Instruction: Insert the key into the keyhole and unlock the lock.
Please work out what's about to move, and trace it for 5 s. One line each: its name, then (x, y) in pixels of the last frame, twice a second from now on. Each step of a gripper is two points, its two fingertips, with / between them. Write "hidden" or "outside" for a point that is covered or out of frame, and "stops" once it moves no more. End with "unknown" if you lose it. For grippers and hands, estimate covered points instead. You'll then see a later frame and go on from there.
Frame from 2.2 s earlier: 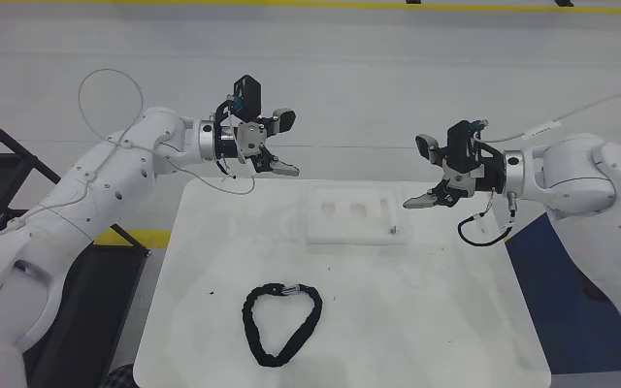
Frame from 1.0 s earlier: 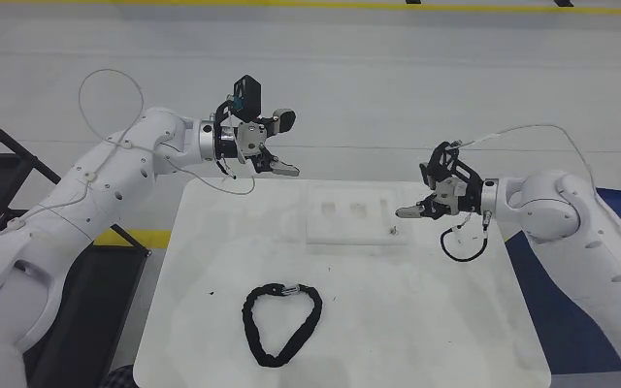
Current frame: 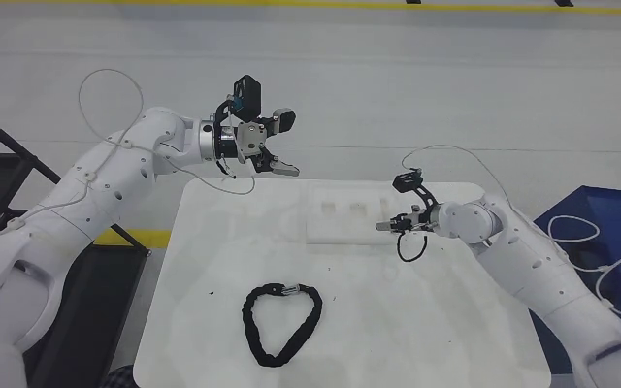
small silver key: (393, 230) (393, 230) hidden hidden hidden hidden hidden (384, 216) (381, 207) (388, 187) (395, 178)
robot's right gripper: (375, 227)/(410, 215) (370, 220)/(406, 212) (368, 228)/(405, 218) (368, 239)/(407, 229) (378, 235)/(398, 231) (384, 233)/(394, 231) (389, 231)/(390, 231) (389, 224)/(390, 224) (378, 210)/(379, 210) (387, 181)/(388, 181) (400, 177)/(401, 177)

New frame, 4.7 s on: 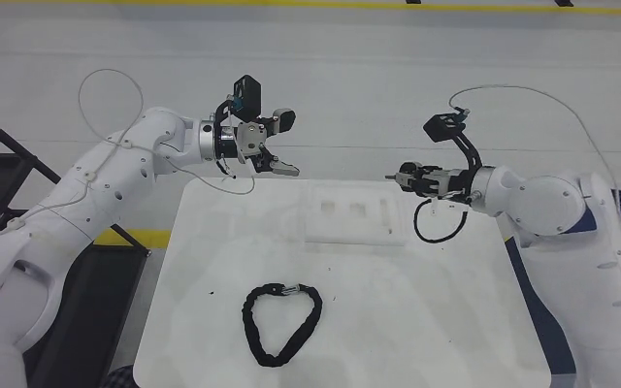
robot's left gripper: (294, 116)/(299, 176) (294, 116)/(299, 176) (294, 116)/(299, 176) (307, 184)/(302, 243) (300, 216)/(292, 272) (296, 238)/(283, 292) (294, 244)/(281, 297) (291, 235)/(283, 290) (288, 257)/(281, 313) (292, 264)/(285, 319) (294, 278)/(291, 307)

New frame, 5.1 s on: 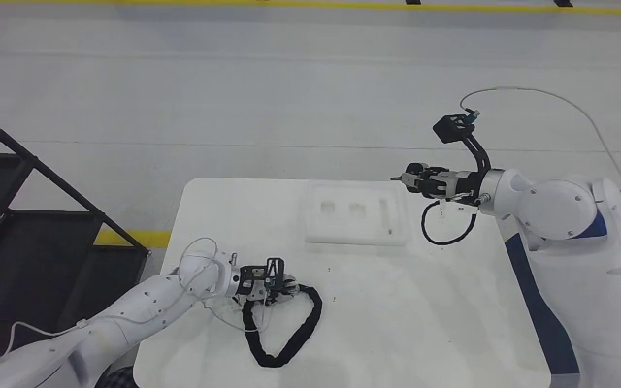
small silver key: (399, 178) (399, 178) (382, 199) (369, 211) (365, 222) (369, 223) (364, 234) (362, 234) (361, 231) stops
black sleeved chain lock: (282, 323) (284, 318) (303, 297) (333, 256) (342, 254) (343, 254) (352, 253) stops
robot's left gripper: (294, 282)/(292, 301) (299, 278)/(299, 280) (321, 265)/(321, 268) (342, 242)/(342, 245) (350, 229)/(350, 232) (349, 228)/(349, 231) (360, 236)/(360, 239) stops
robot's right gripper: (400, 177)/(401, 177) (400, 177)/(401, 177) (384, 197)/(385, 196) (372, 208)/(373, 208) (369, 220)/(369, 220) (370, 218)/(370, 218) (369, 227)/(370, 226) (367, 228)/(367, 228) (365, 221)/(366, 221) stops

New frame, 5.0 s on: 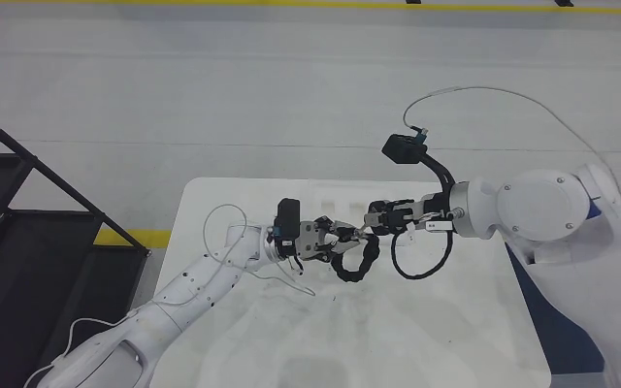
small silver key: (362, 228) (359, 228) (357, 230) (354, 231) (359, 242) (367, 256) (374, 271) stops
black sleeved chain lock: (354, 254) (355, 253) (356, 253) (355, 252) (352, 253) (348, 255) (344, 257) (329, 253) (310, 248) (292, 242) (292, 242)
robot's left gripper: (361, 234)/(361, 237) (360, 230)/(360, 233) (362, 232)/(362, 235) (361, 229)/(361, 232) (363, 232)/(364, 234) (361, 230)/(361, 233) (353, 233)/(353, 236) (329, 223)/(329, 226) (301, 220)/(301, 222) (295, 219)/(295, 221) (294, 219)/(295, 221)
robot's right gripper: (364, 220)/(365, 219) (359, 223)/(360, 222) (358, 225)/(359, 224) (356, 227)/(357, 227) (353, 230)/(357, 228) (341, 230)/(377, 217) (352, 236)/(395, 213) (379, 263)/(412, 231) (368, 280)/(401, 245) (366, 278)/(396, 242) (368, 285)/(394, 246)

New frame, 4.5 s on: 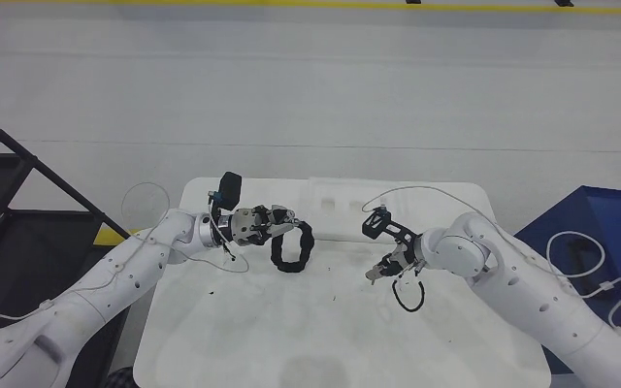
small silver key: (376, 274) (376, 274) (376, 274) (375, 274) (372, 272) (367, 257) (383, 238) (394, 223) stops
robot's right gripper: (366, 278)/(396, 242) (368, 285)/(394, 246) (370, 285)/(392, 252) (374, 273)/(381, 263) (377, 266)/(377, 266) (371, 256)/(371, 255) (387, 231)/(387, 231) (399, 216)/(399, 216) (394, 216)/(394, 216) stops

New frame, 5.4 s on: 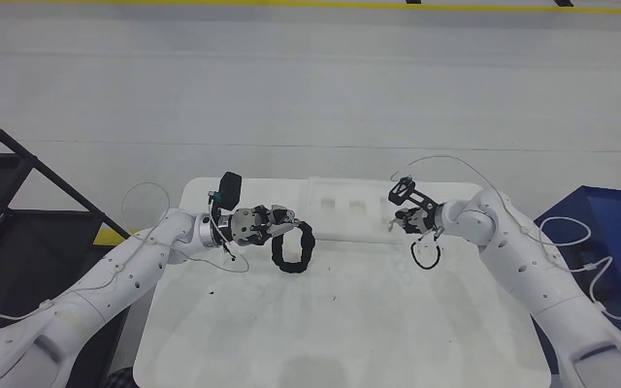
small silver key: (393, 224) (393, 224) (392, 227) (392, 227) (391, 228) (391, 229) (390, 227) (385, 219) (374, 214) (357, 214) (343, 224)
robot's right gripper: (395, 222)/(396, 221) (396, 223)/(396, 223) (395, 227)/(396, 226) (378, 231)/(402, 213) (380, 228)/(398, 220) (383, 229)/(396, 224) (389, 227)/(389, 227) (388, 218)/(389, 218) (371, 212)/(371, 211) (356, 214)/(357, 213) (342, 224)/(343, 223)

